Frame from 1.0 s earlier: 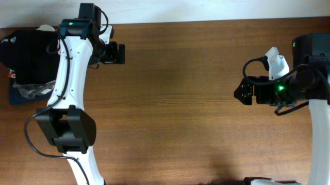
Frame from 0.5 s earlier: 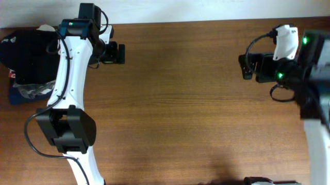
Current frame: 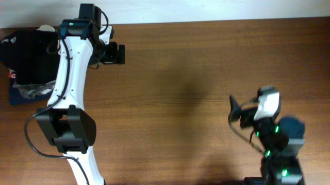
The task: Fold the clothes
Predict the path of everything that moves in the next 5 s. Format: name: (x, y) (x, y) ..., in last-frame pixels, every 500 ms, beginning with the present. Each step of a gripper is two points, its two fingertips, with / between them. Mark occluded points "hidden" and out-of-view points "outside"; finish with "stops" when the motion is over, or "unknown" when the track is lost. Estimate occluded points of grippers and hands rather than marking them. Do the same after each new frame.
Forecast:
robot's left gripper: (99, 62)/(124, 61) (99, 62)/(124, 61) (99, 62)/(124, 61) (99, 62)/(124, 61) (99, 43)/(125, 43) (92, 32)/(122, 35) (82, 94)/(111, 94) (86, 112)/(114, 112) (85, 118)/(113, 117) stops
robot's right gripper: (231, 97)/(259, 91) (224, 117)/(250, 111) (226, 115)/(253, 109) stops

